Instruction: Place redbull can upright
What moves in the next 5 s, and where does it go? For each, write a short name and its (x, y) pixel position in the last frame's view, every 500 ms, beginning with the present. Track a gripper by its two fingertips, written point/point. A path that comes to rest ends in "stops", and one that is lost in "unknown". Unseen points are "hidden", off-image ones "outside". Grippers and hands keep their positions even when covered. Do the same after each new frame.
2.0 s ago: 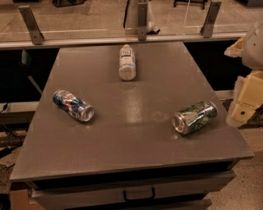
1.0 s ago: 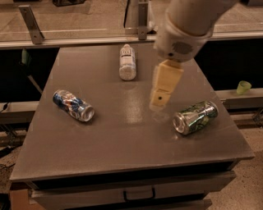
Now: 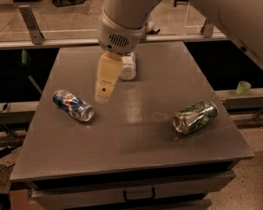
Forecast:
blue and silver Red Bull can: (74, 106) (74, 106) (74, 106) (74, 106) (74, 106) (77, 102) (81, 94) (81, 70) (78, 48) (76, 47) (70, 48)
robot gripper with yellow fingers: (101, 100)/(108, 41) (73, 95)/(89, 44) (60, 98)/(83, 53) (54, 104)/(84, 67) (48, 111)/(84, 81) (64, 102)/(78, 90) (68, 93)/(81, 81) (66, 68)/(78, 58) (61, 44)/(72, 32) (59, 43)/(69, 31) (54, 42)/(65, 30)

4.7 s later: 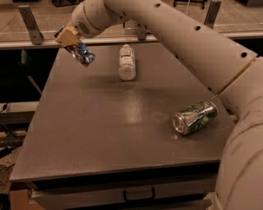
blue and silver Red Bull can: (75, 47) (68, 48) (60, 43) (54, 46) (54, 51) (56, 57) (57, 60) (59, 65) (60, 66) stops
green soda can: (195, 118) (195, 118) (195, 118) (193, 116) (190, 112) (188, 110) (189, 110) stops
robot gripper with yellow fingers: (58, 42)/(69, 30) (52, 42)/(62, 29) (44, 36)/(56, 22) (39, 38)/(51, 25) (39, 44)/(52, 31) (41, 50)/(54, 37) (42, 53)/(56, 41) (45, 57)/(59, 45) (48, 62)/(62, 49) (50, 70)/(73, 49) (64, 75)/(98, 40)

